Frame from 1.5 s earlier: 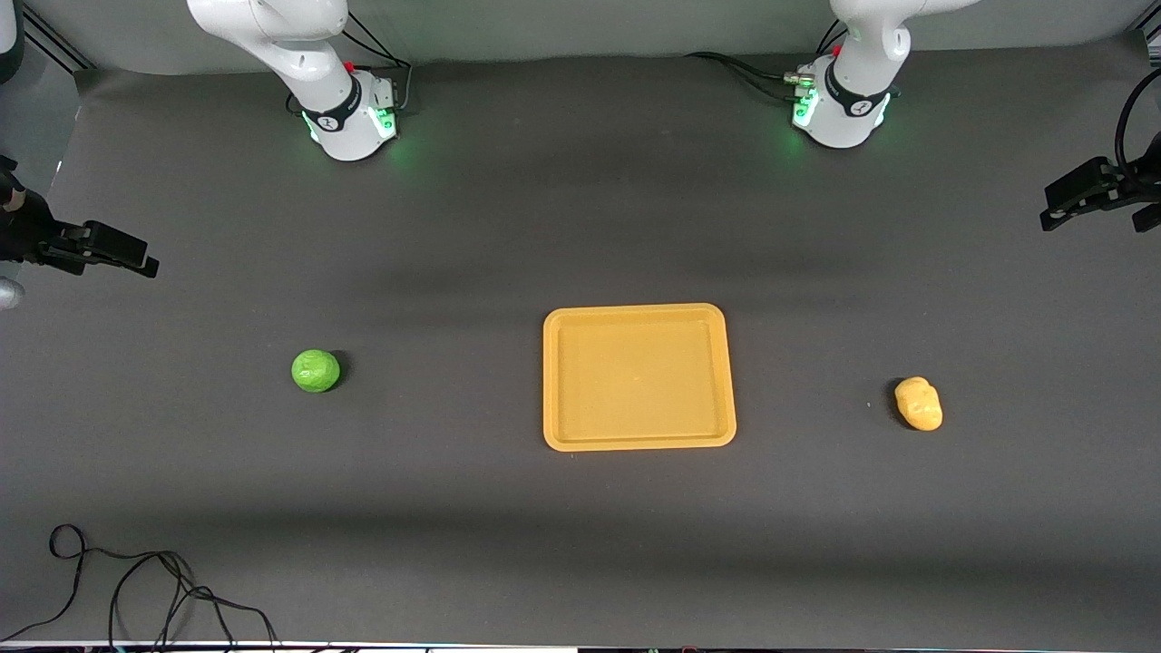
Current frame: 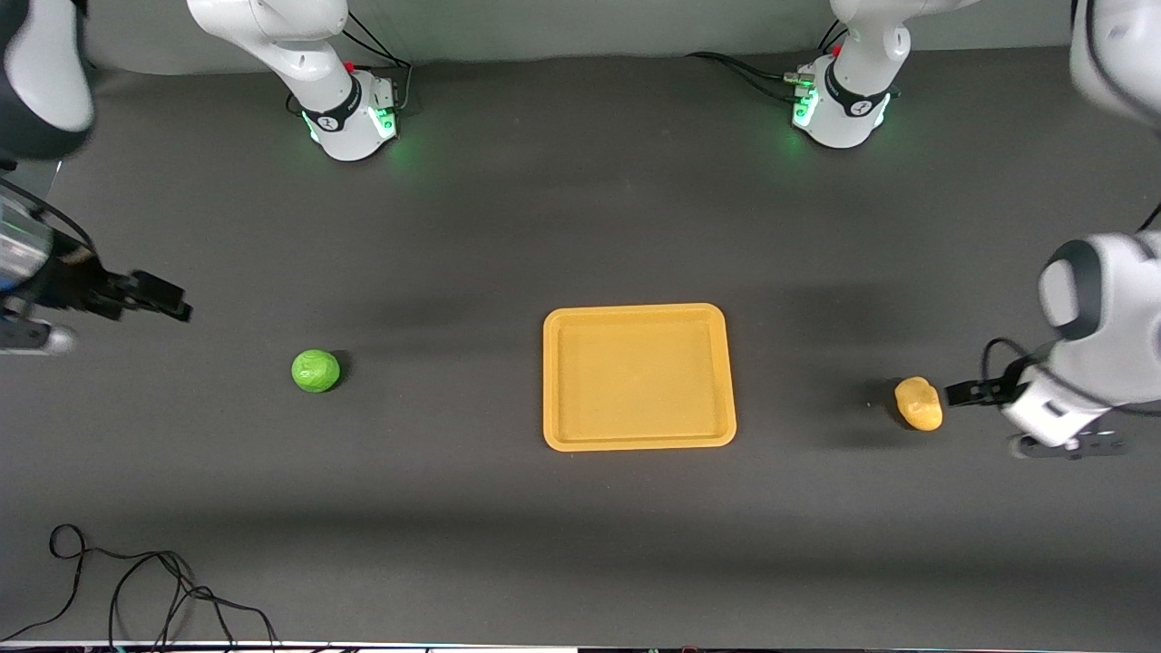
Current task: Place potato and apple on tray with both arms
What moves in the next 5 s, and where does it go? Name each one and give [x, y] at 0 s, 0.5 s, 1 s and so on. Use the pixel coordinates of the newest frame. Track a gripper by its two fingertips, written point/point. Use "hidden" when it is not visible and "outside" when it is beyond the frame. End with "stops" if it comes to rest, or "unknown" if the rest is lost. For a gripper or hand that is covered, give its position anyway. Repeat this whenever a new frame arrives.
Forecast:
green apple: [316, 370] [316, 370] [316, 370] [313, 371] [310, 372] [310, 373] [314, 371] [432, 377] [551, 383] [616, 384] [621, 379]
yellow potato: [918, 403] [918, 403] [918, 403] hidden hidden [708, 363] [716, 370] [709, 365] [702, 360] stops
robot's left gripper: [954, 401]/[1013, 398] [908, 416]/[958, 410] [904, 411]/[937, 406] [845, 398]/[883, 393] [719, 367]/[754, 362] [681, 362]/[715, 357] [685, 376]/[735, 367] [819, 376]/[885, 365] [992, 308]/[1070, 303] [1009, 272]/[1090, 268] [997, 287]/[1075, 284]
robot's right gripper: [124, 314]/[187, 315] [205, 348]/[259, 348] [249, 356]/[299, 356] [281, 367]/[326, 366] [281, 378]/[320, 378] [286, 383]/[316, 382] [279, 380]/[311, 379] [426, 376]/[461, 377] [559, 392]/[592, 395] [610, 383]/[642, 387] [603, 385]/[635, 388]

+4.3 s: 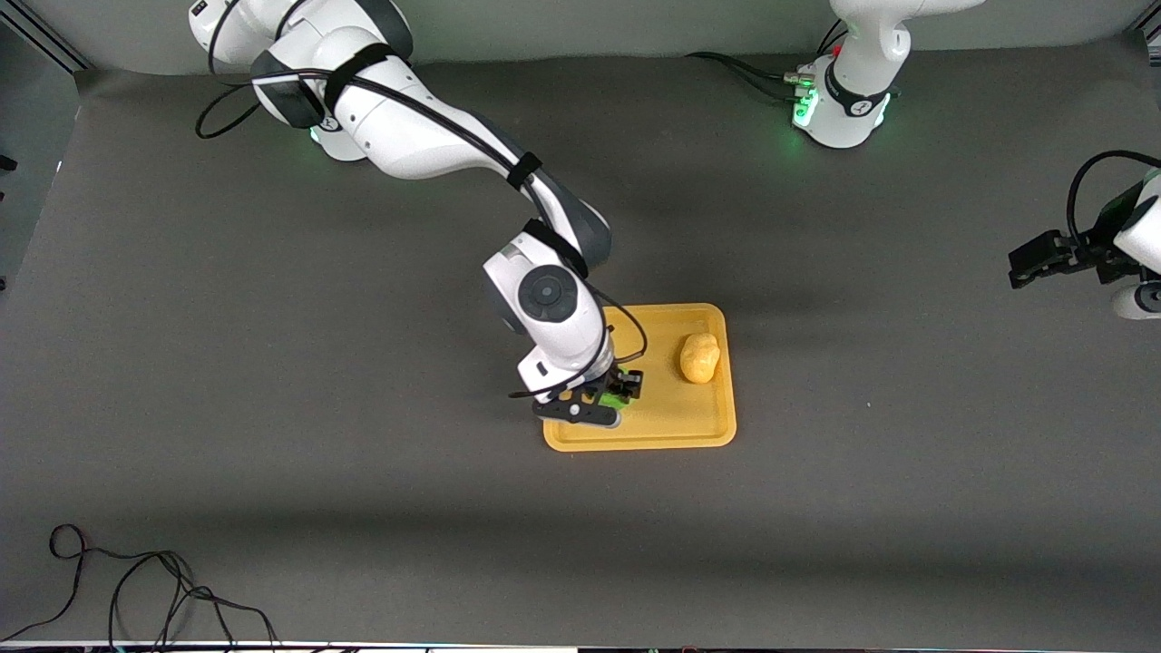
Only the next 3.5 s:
robot's left gripper: [1016, 281]/[1098, 276] [1005, 282]/[1086, 278] [995, 287]/[1074, 284] stops
robot's right gripper: [591, 395]/[624, 399] [607, 383]/[639, 386] [602, 385]/[634, 388] [587, 385]/[636, 391] [496, 380]/[552, 395] [323, 364]/[381, 380] [175, 329]/[239, 340] [67, 266]/[133, 272]

